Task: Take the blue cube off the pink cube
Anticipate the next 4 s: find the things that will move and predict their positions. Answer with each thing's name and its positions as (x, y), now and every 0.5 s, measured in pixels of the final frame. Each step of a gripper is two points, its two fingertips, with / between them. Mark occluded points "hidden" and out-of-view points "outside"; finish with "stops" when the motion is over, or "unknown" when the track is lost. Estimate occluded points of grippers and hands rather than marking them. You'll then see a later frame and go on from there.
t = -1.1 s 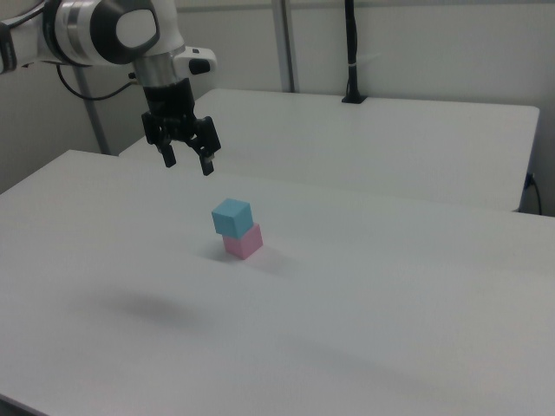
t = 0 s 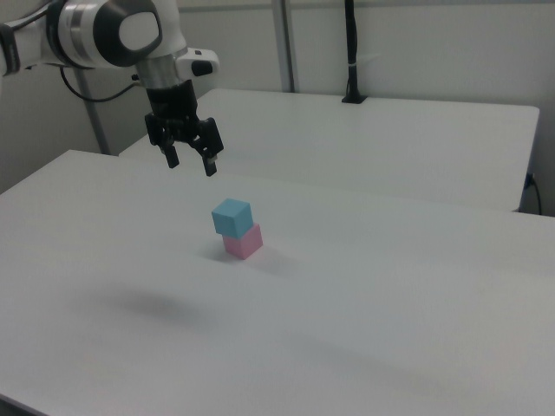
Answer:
blue cube: (232, 218) (232, 218) (232, 218) (231, 217) (255, 229) (296, 251) (338, 274) stops
black robot gripper: (173, 166)/(212, 174) (186, 185)/(222, 193) (199, 204)/(232, 213) (208, 215)/(234, 222) (235, 232)/(258, 238) (274, 254)/(301, 260) (314, 276)/(345, 282) (252, 223)/(288, 229) (215, 191)/(254, 198)

